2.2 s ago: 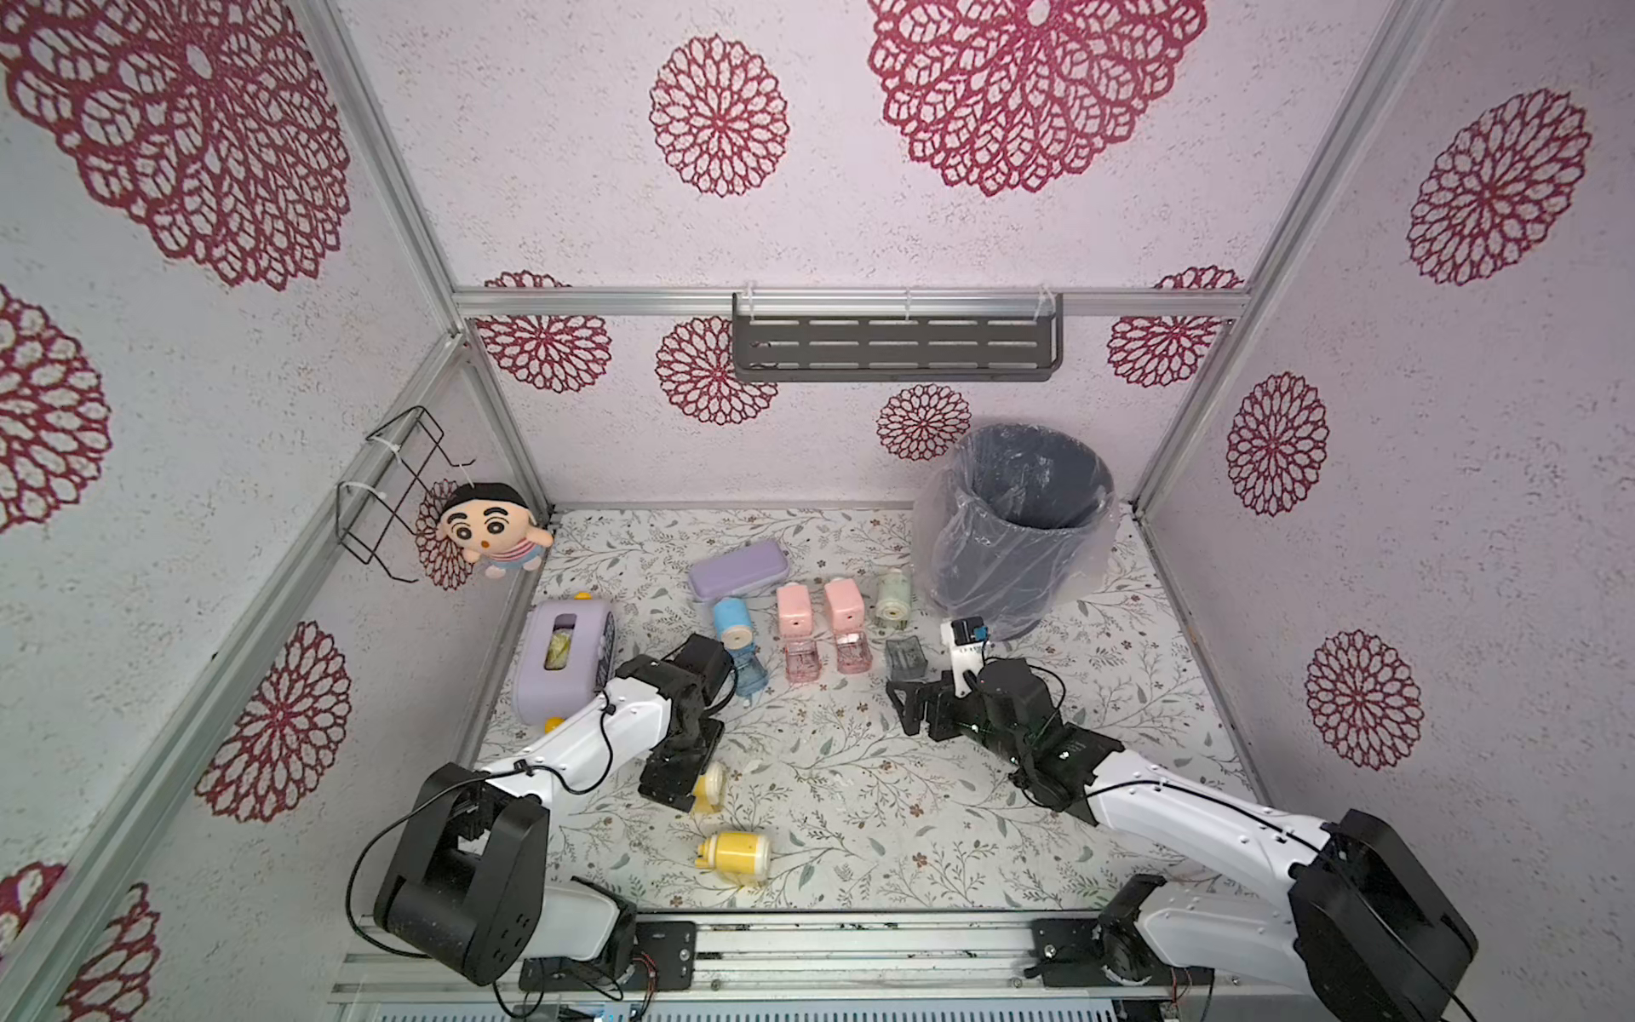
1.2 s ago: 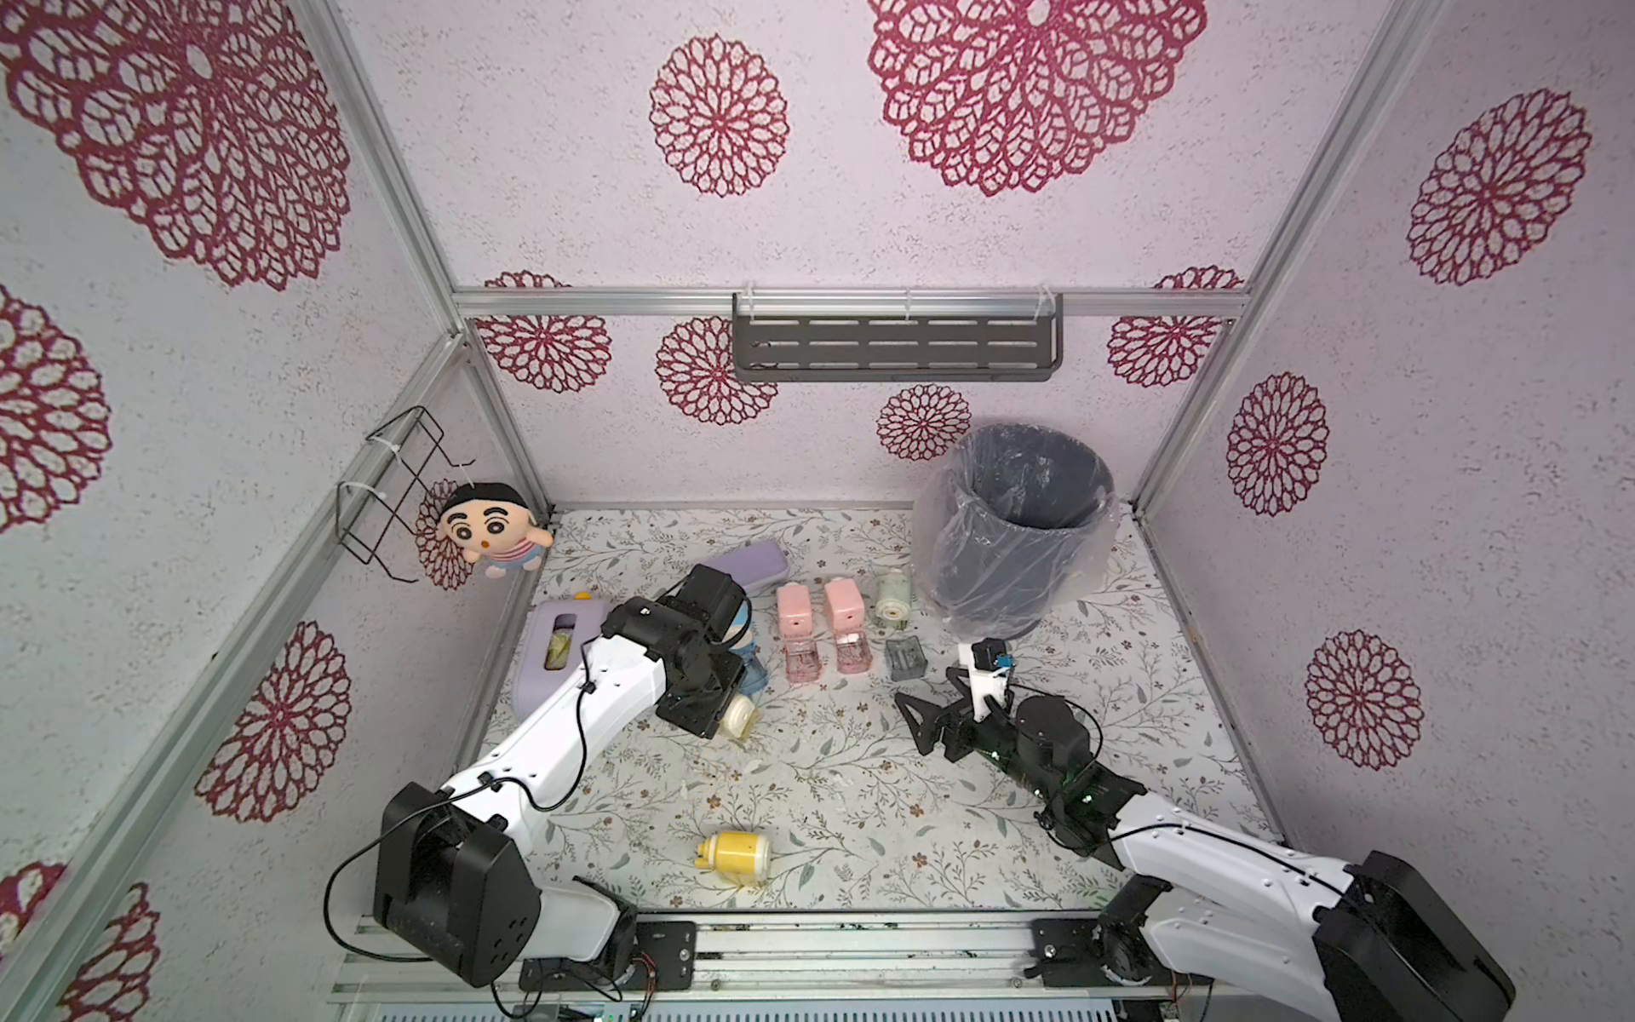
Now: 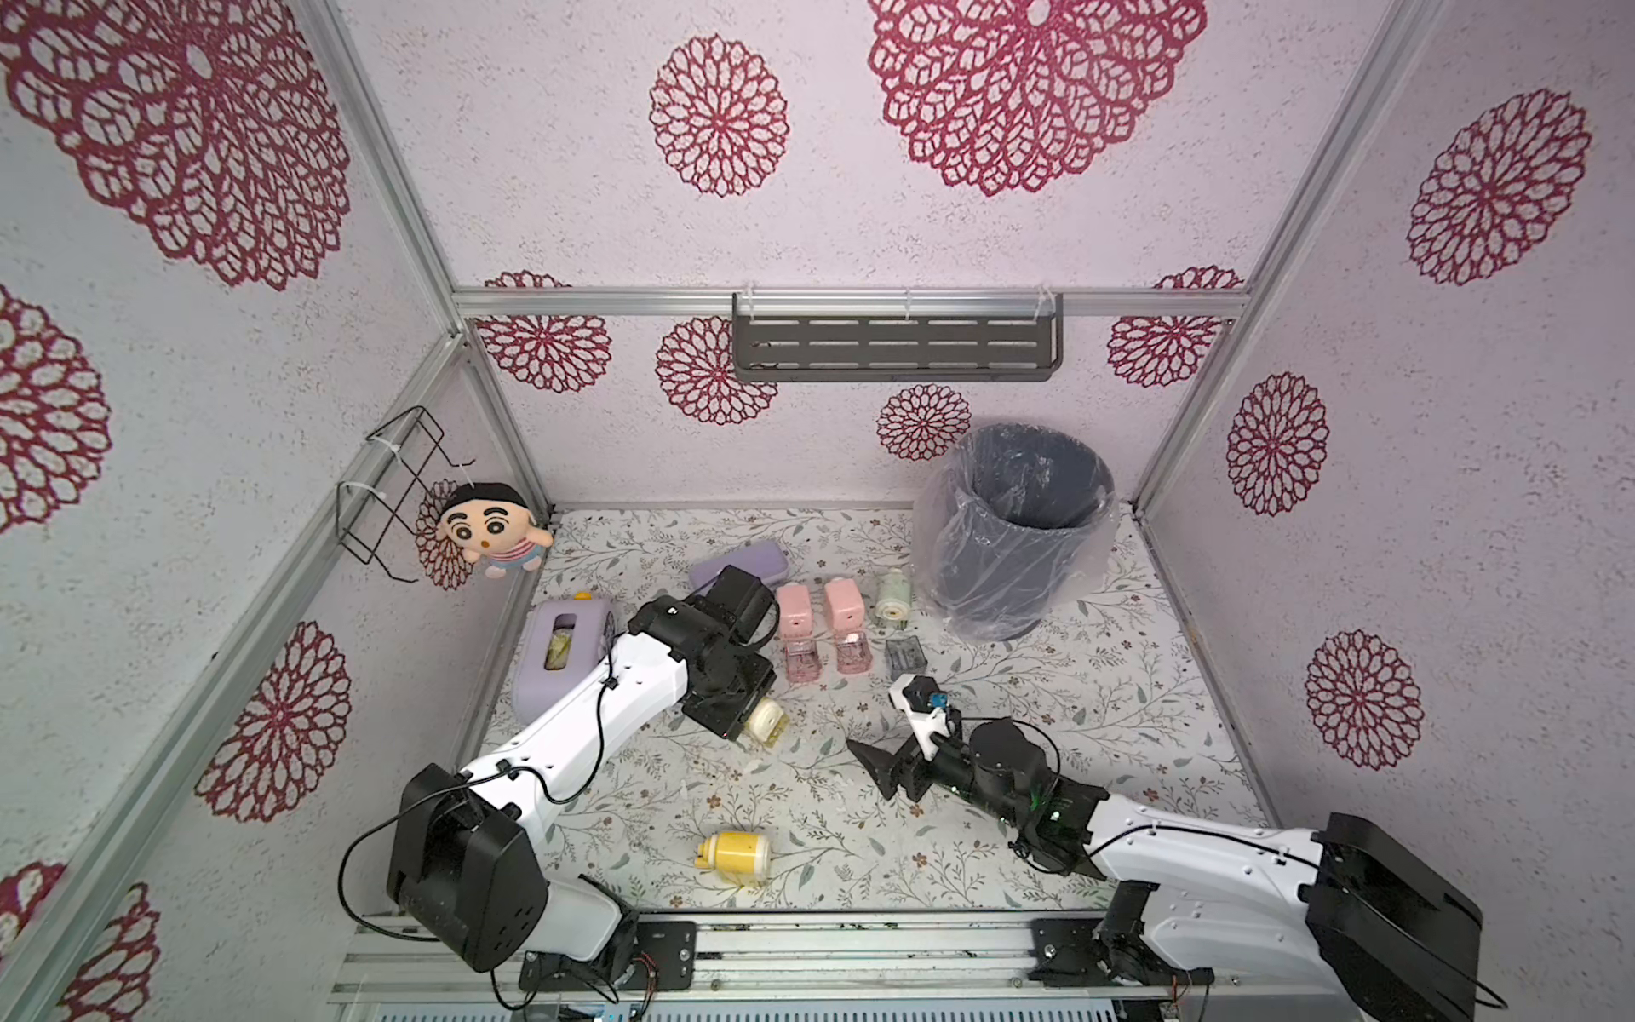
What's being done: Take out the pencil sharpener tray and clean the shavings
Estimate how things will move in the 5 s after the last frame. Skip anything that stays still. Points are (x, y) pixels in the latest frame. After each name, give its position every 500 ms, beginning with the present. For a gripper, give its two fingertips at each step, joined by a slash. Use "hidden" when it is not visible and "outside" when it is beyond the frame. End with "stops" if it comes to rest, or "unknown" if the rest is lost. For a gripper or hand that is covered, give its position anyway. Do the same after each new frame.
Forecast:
yellow pencil sharpener: (751, 715) (751, 718) (750, 720) (749, 722) (749, 723) (750, 723) (746, 723) (746, 723) (746, 723) (731, 717) (700, 700)
translucent yellow sharpener tray: (761, 726) (761, 728) (760, 730) (759, 732) (759, 734) (765, 737) (769, 744) (769, 746) (769, 746) (779, 751) (795, 759)
robot's left gripper: (741, 728)/(762, 696) (741, 729)/(762, 698) (742, 735)/(762, 703) (742, 737)/(761, 705) (738, 738)/(757, 706) (738, 740)/(758, 709) (736, 737)/(756, 706) (733, 737)/(753, 706) (733, 737)/(753, 706) (728, 735)/(749, 705) (672, 721)/(696, 697)
robot's right gripper: (848, 745)/(888, 701) (795, 766)/(829, 716) (765, 754)/(795, 711) (762, 750)/(781, 720) (761, 752)/(780, 722) (768, 760)/(787, 730) (771, 760)/(791, 730) (763, 769)/(797, 721) (757, 757)/(784, 720) (768, 759)/(789, 730) (792, 776)/(813, 748)

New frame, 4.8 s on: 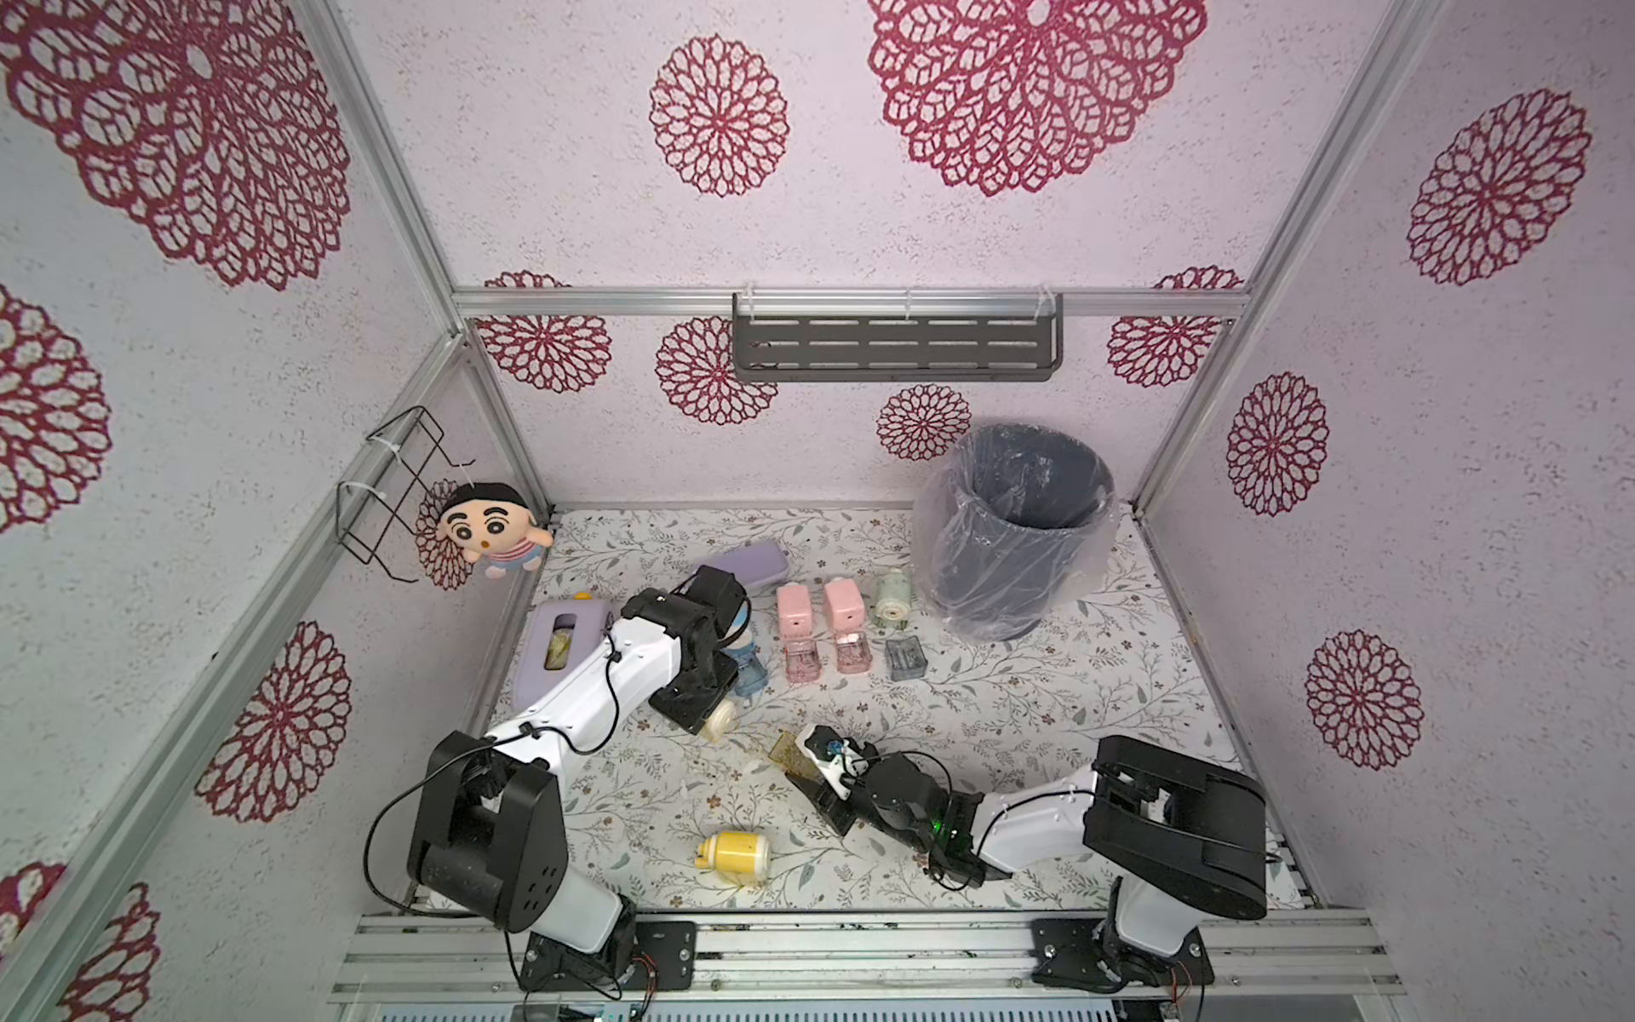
yellow pencil sharpener: (708, 708) (690, 687) (684, 677) (683, 672) (684, 671) (683, 672) (679, 677) (678, 680) (678, 678) hidden (672, 667)
translucent yellow sharpener tray: (794, 759) (797, 759) (797, 759) (797, 759) (797, 759) (797, 759) (797, 759) (797, 759) (797, 759) (821, 740) (886, 710)
robot's left gripper: (692, 725)/(714, 696) (671, 693)/(697, 674) (666, 683)/(704, 661) (663, 678)/(704, 654) (646, 661)/(698, 629) (661, 669)/(697, 647) (657, 675)/(685, 660) (656, 677)/(688, 659) (656, 681)/(704, 650) (674, 657)/(734, 622) (739, 657)/(797, 636)
robot's right gripper: (790, 774)/(810, 746) (792, 775)/(813, 748) (793, 774)/(814, 748) (793, 774)/(814, 748) (793, 774)/(814, 748) (794, 775)/(814, 748) (794, 775)/(815, 749) (794, 775)/(815, 749) (794, 775)/(815, 748) (806, 757)/(830, 731) (880, 730)/(908, 711)

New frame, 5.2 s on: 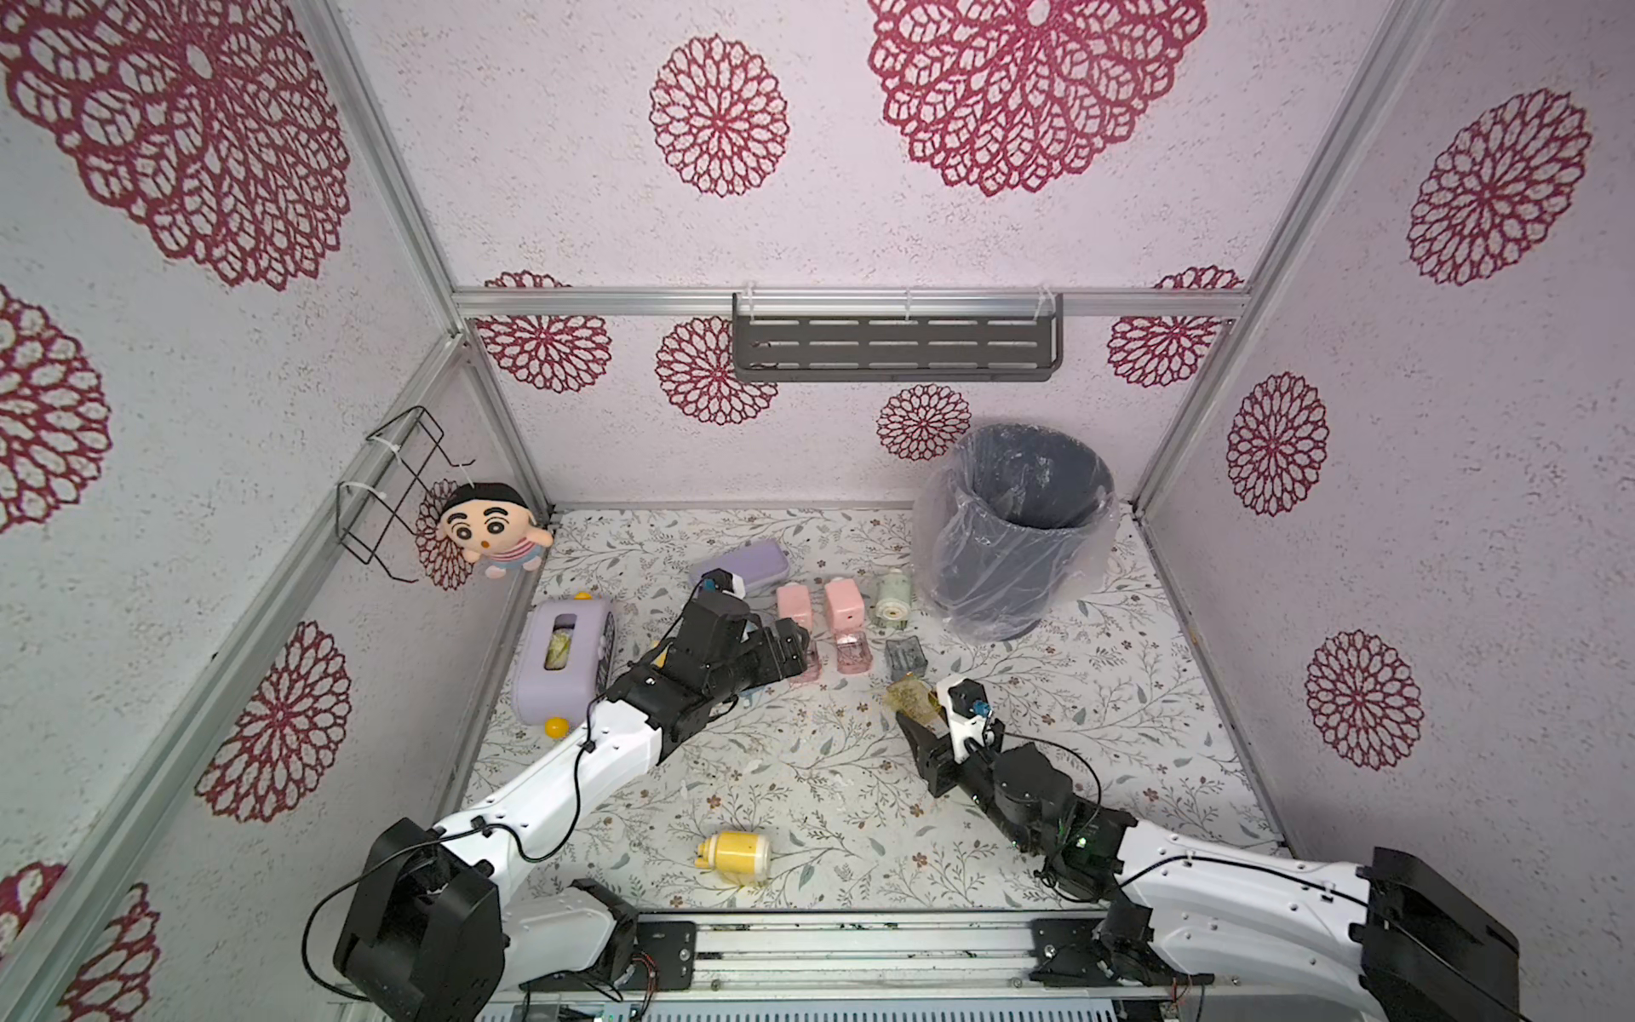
translucent yellow sharpener tray: (912, 700) (963, 588) (999, 478) (1015, 465) (1016, 445) (1013, 436) (1022, 447) (1025, 458) (1021, 468) stops
robot's right gripper: (900, 715)/(929, 698) (945, 599)/(980, 589) (989, 482)/(1026, 480) (998, 453)/(1029, 465) (1011, 428)/(1010, 461) (1024, 419)/(1010, 453) (1032, 431)/(1016, 464) (1026, 468)/(1011, 500) stops

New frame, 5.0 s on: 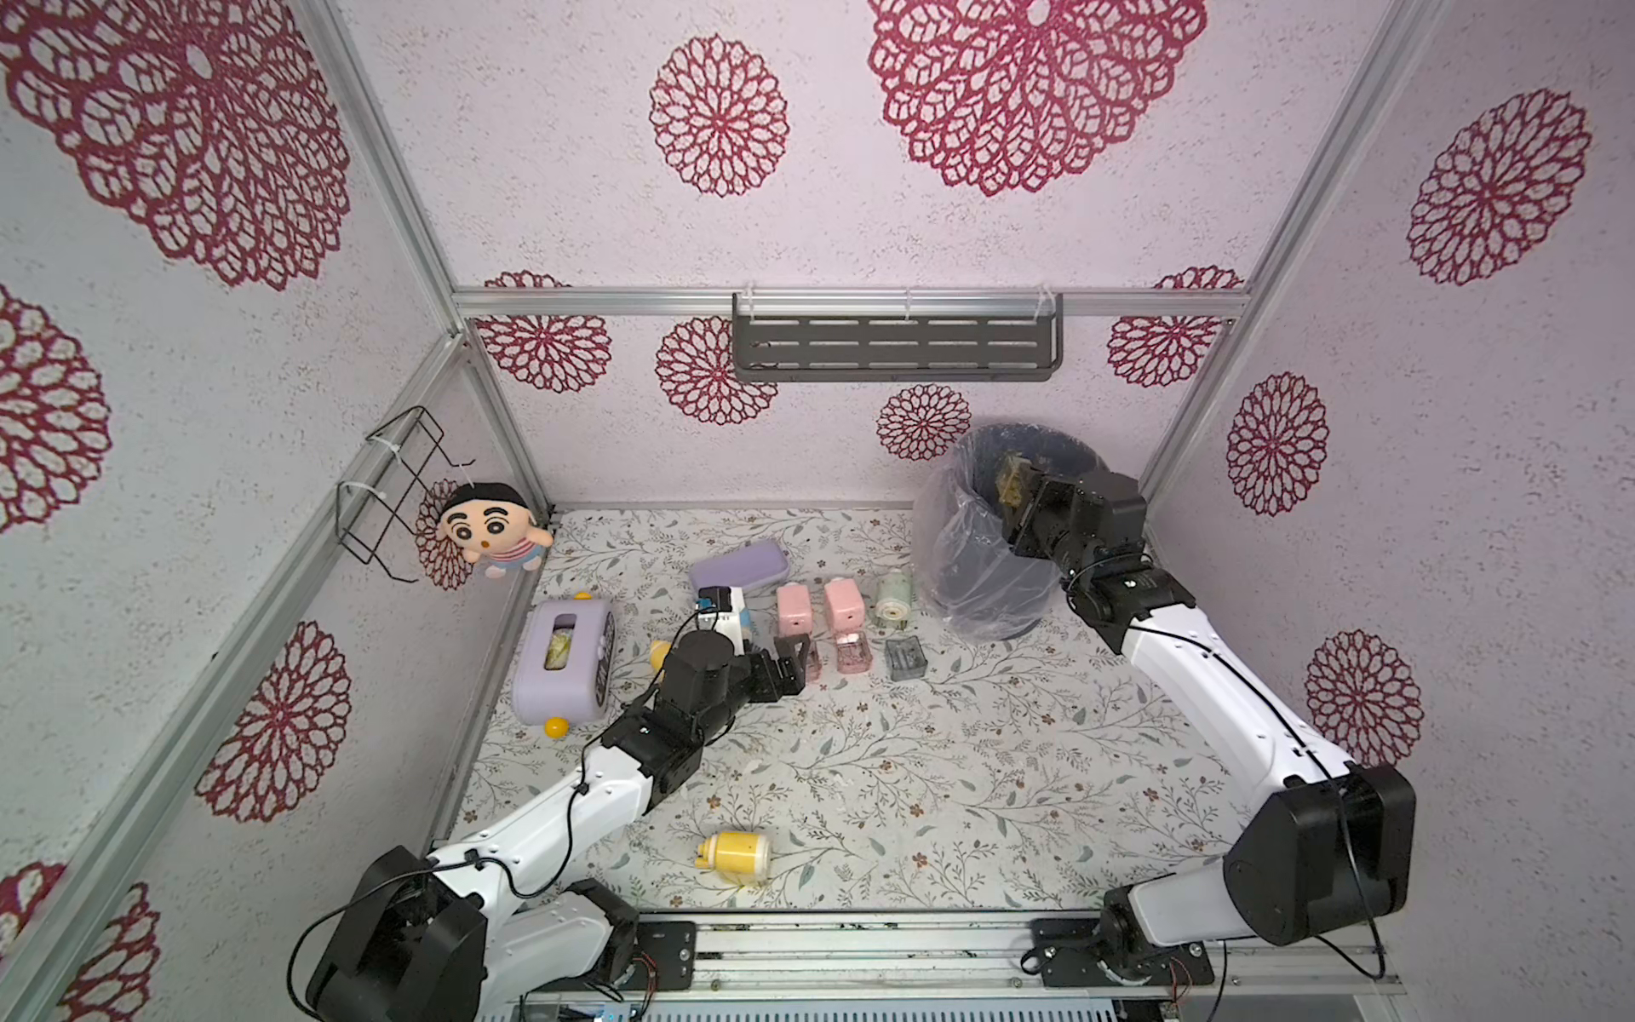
translucent yellow sharpener tray: (1017, 480) (1008, 470) (923, 527) (821, 672) (725, 715) (705, 713) stops
robot's left gripper: (750, 644)/(808, 640) (743, 641)/(801, 638) (726, 640)/(787, 634) (657, 649)/(714, 622) (627, 675)/(677, 637) (622, 673)/(671, 633) (623, 675)/(671, 636) (623, 674)/(671, 635) (621, 672)/(669, 633) (628, 681)/(674, 640) (642, 740)/(684, 673)
robot's right gripper: (1023, 467)/(1008, 499) (1012, 456)/(1008, 487) (911, 538)/(935, 544) (810, 690)/(836, 677) (721, 730)/(746, 710) (700, 726)/(725, 707) (690, 725)/(718, 702) (691, 736)/(727, 704) (724, 717)/(777, 672) (862, 683)/(919, 665) (916, 691)/(973, 684)

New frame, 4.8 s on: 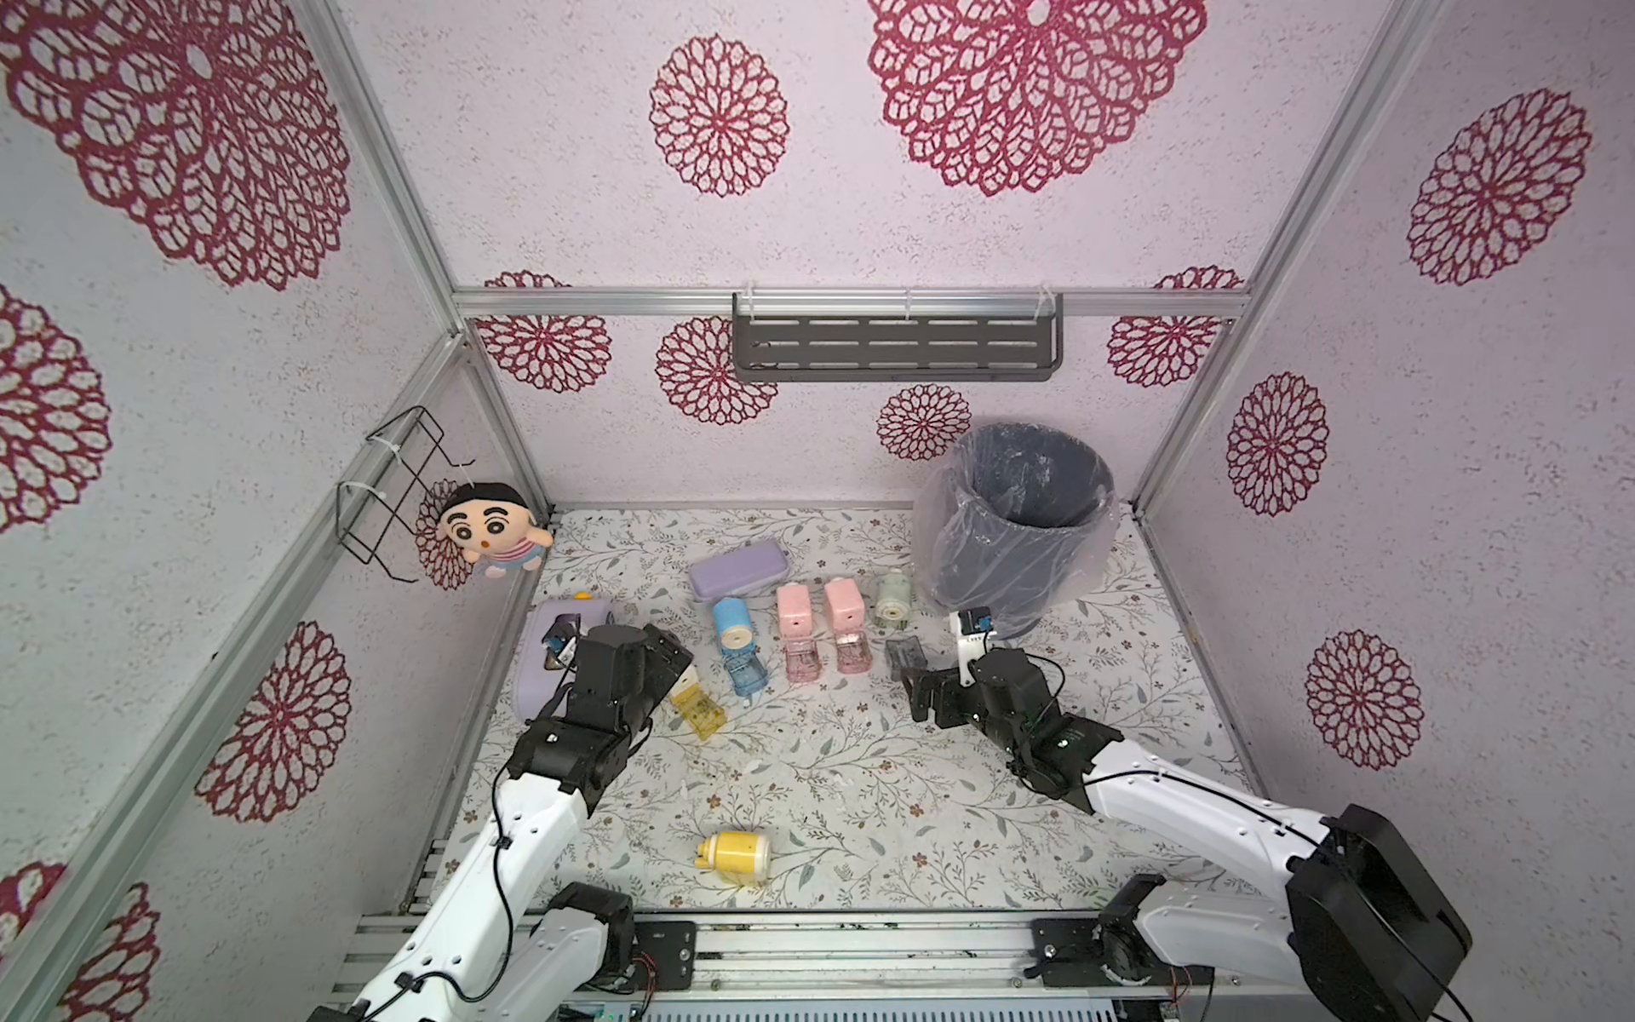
yellow pencil sharpener: (733, 856) (733, 856) (739, 856) (745, 858) (746, 863) (756, 855) (764, 845) (738, 813) (697, 771) (692, 758) (696, 756)
robot's left gripper: (633, 691)/(674, 638) (645, 811)/(691, 740) (700, 852)/(747, 789) (709, 866)/(760, 806) (725, 882)/(784, 828) (735, 872)/(783, 823) (750, 853)/(777, 824) (725, 825)/(747, 792) (680, 783)/(693, 745) stops
robot's right gripper: (902, 676)/(960, 665) (919, 681)/(977, 676) (922, 681)/(979, 677) (919, 682)/(975, 678) (917, 682)/(973, 679) (916, 683)/(971, 680) (916, 683)/(971, 680) (916, 694)/(971, 685) (843, 748)/(884, 709) (757, 797)/(791, 735) (707, 807)/(733, 749)

